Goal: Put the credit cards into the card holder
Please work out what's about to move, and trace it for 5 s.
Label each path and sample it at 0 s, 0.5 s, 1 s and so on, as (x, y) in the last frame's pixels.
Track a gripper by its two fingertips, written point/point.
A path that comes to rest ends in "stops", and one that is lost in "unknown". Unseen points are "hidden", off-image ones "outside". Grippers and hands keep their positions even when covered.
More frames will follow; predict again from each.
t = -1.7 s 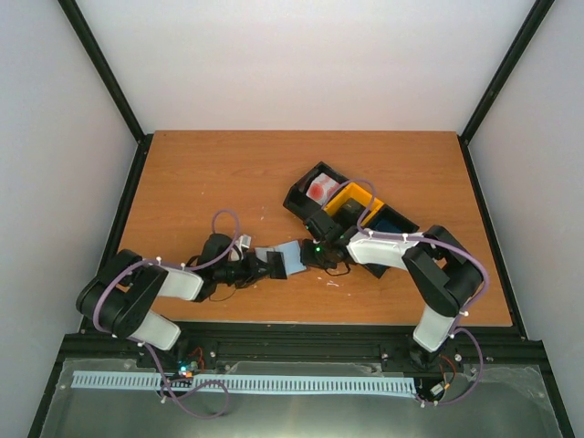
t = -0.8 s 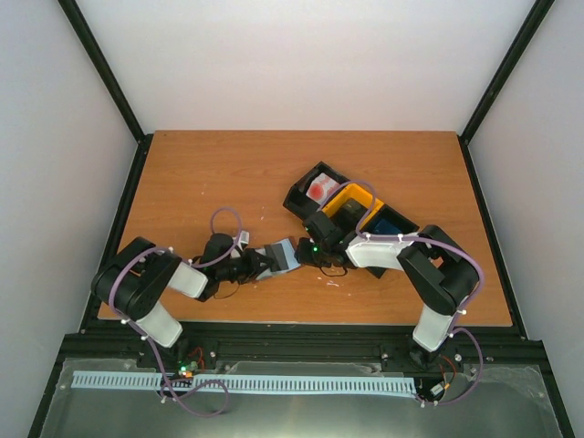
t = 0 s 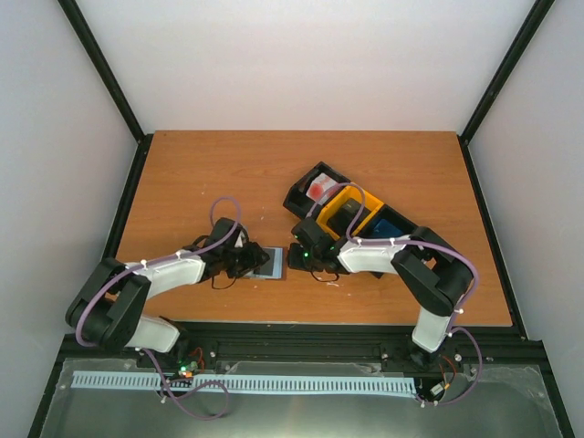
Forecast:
robot's left gripper: (256, 265)/(269, 258) (261, 266)/(275, 261) (255, 264)/(267, 261) (264, 263)/(278, 261) (252, 258)/(267, 255) (238, 269)/(251, 267) (241, 271)/(249, 269) (247, 267)/(254, 265) (253, 268)/(257, 267) stops
robot's right gripper: (287, 261)/(294, 262) (285, 261)/(290, 262) (284, 263)/(290, 264) (286, 263)/(291, 264) (297, 269)/(306, 270) (277, 270)/(285, 271) (278, 269)/(284, 270) (276, 265)/(281, 265) (273, 267)/(280, 268) (269, 267)/(275, 269) (266, 267)/(273, 270)

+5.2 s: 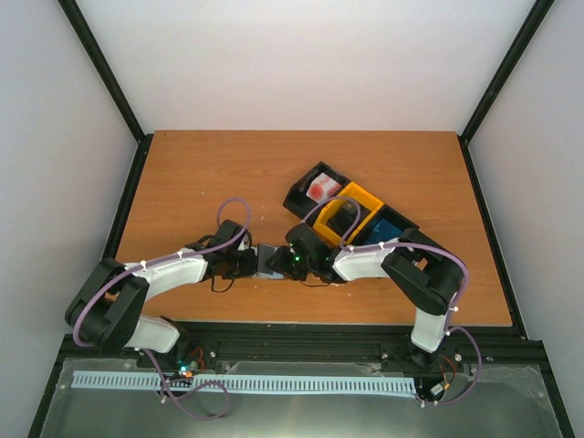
black credit card: (266, 259) (265, 260) (265, 260) (269, 262) (270, 262) (269, 261) (270, 261) (271, 260) (271, 260) (265, 260) (250, 257)
robot's left gripper: (254, 267)/(257, 267) (253, 267)/(255, 267) (250, 267)/(253, 266) (245, 265)/(249, 264) (258, 263)/(261, 263) (259, 265)/(260, 265) (260, 264)/(261, 264) (260, 264)/(261, 264) (260, 264)/(261, 264) (256, 264)/(258, 263) (230, 251)/(234, 250)
robot's right gripper: (266, 264)/(275, 268) (262, 264)/(271, 268) (262, 264)/(271, 270) (268, 260)/(279, 265) (269, 261)/(281, 265) (269, 262)/(280, 265) (269, 261)/(281, 264) (272, 259)/(282, 260) (271, 260)/(279, 261) (262, 261)/(270, 263) (244, 259)/(255, 260)

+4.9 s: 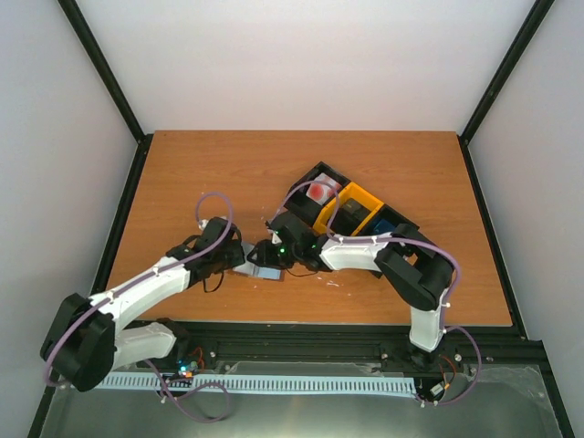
blue credit card: (386, 235) hidden hidden (380, 248) stops
robot's left gripper: (234, 252)/(238, 251) (218, 245)/(223, 243) (229, 242)/(245, 238) (238, 240)/(263, 239) (239, 243)/(265, 242) (239, 245)/(266, 244) (238, 249)/(265, 246) (236, 248)/(264, 246) (234, 249)/(262, 246) stops
robot's right gripper: (248, 259)/(258, 260) (238, 263)/(249, 264) (261, 233)/(275, 230) (339, 217)/(368, 213) (363, 232)/(382, 229) (363, 248)/(382, 243) (364, 252)/(381, 246) (362, 252)/(379, 247) (356, 253)/(372, 248) (356, 251)/(366, 249) (353, 253)/(363, 251)

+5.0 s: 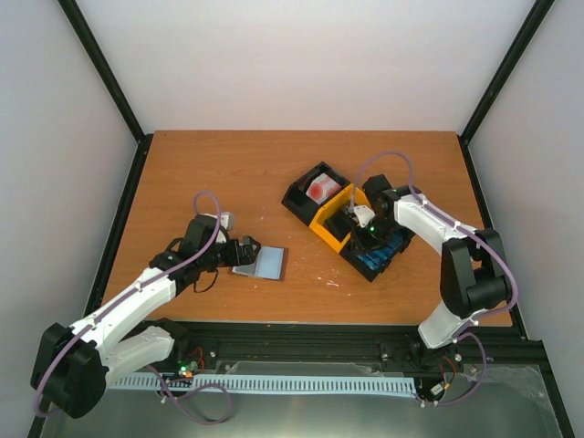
blue credit card: (381, 249) (381, 249) (381, 249) (376, 249) (371, 250) (362, 244) (349, 234) stops
black bin with red cards: (315, 193) (315, 193) (315, 193) (315, 192) (315, 192) (312, 186) (307, 175) stops
yellow bin with black cards: (345, 217) (345, 217) (345, 217) (344, 217) (343, 216) (337, 211) (326, 202) stops
black bin with blue cards: (377, 245) (377, 245) (377, 245) (376, 245) (374, 245) (366, 241) (352, 232) stops
robot's left gripper: (231, 248)/(259, 245) (230, 249)/(259, 245) (229, 248)/(258, 245) (228, 248)/(257, 244) (234, 245)/(262, 243) (256, 243)/(280, 241) (278, 216)/(300, 213) (296, 230)/(318, 223) (296, 227)/(318, 220) (302, 232)/(317, 230) (310, 234)/(320, 233)
robot's right gripper: (353, 253)/(363, 251) (353, 256)/(362, 253) (354, 259)/(360, 256) (359, 250)/(360, 249) (362, 246)/(362, 245) (361, 243)/(361, 243) (345, 226)/(346, 226) (341, 232)/(344, 232) (338, 232)/(346, 232) (340, 236)/(348, 236) (339, 239)/(346, 238)

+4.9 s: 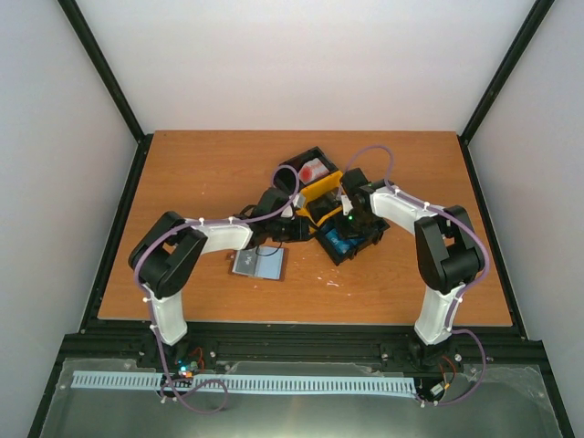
blue credit card: (349, 235) (349, 235) (349, 235) (349, 235) (349, 235) (348, 236) (347, 236) (346, 237) (344, 238) (338, 231) (341, 197)
robot's left gripper: (310, 233)/(320, 232) (310, 236)/(319, 235) (311, 236)/(319, 235) (311, 236)/(319, 235) (311, 236)/(319, 235) (311, 236)/(319, 235) (311, 236)/(319, 235) (311, 236)/(319, 235) (310, 236)/(319, 235) (307, 232)/(318, 231) (305, 208)/(323, 206)
robot's right gripper: (339, 239)/(346, 238) (336, 241)/(343, 240) (337, 235)/(345, 234) (337, 236)/(345, 235) (337, 237)/(344, 235) (337, 237)/(344, 236) (333, 235)/(339, 235) (325, 242)/(333, 242) (329, 245)/(333, 244) (337, 232)/(337, 232) (346, 199)/(347, 199)

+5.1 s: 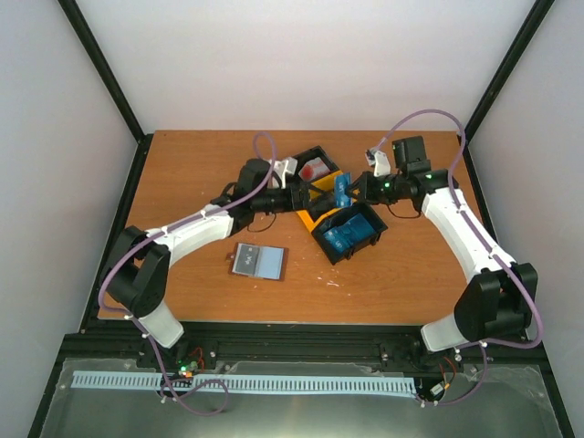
blue credit card: (342, 190) (337, 182) (333, 177) (331, 170) (330, 165) (330, 162) (328, 157) stops
robot's left gripper: (307, 199)/(326, 195) (326, 187)/(333, 182) (330, 178)/(330, 178) (324, 167)/(324, 167) (324, 163)/(324, 162) (323, 160)/(323, 160) (321, 157)/(321, 156) stops
robot's right gripper: (347, 192)/(347, 192) (343, 183)/(344, 184) (341, 182)/(344, 187) (345, 159)/(346, 163) (345, 156)/(345, 158) (345, 161)/(345, 162) (342, 163)/(342, 165) (343, 159)/(344, 162) (341, 160)/(341, 162) stops

